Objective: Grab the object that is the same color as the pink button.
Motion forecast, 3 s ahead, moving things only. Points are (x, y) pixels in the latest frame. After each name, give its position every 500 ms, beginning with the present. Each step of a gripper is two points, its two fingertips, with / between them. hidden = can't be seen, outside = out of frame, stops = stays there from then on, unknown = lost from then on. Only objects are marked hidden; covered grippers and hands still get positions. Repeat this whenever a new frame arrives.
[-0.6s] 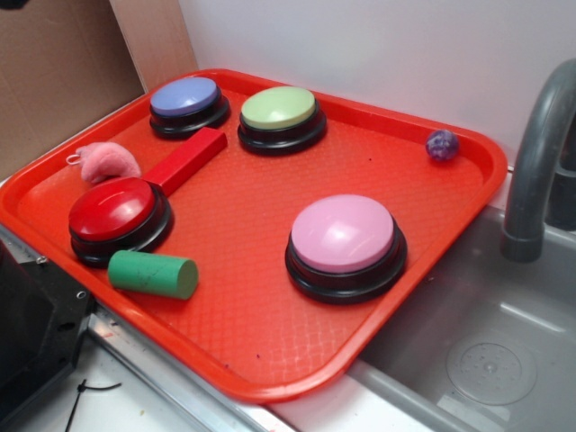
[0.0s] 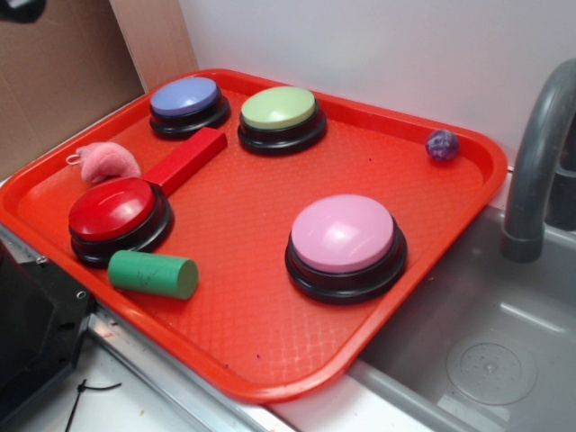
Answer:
pink plush toy: (108, 164) (108, 164) (108, 164) (105, 143) (100, 109) (96, 75) (93, 55)
robot's right gripper: outside/(27, 12) outside/(68, 53) (35, 126)/(104, 105) (79, 173)/(140, 153) (87, 180)/(135, 164) (78, 112)/(125, 103) (113, 67)/(156, 68)

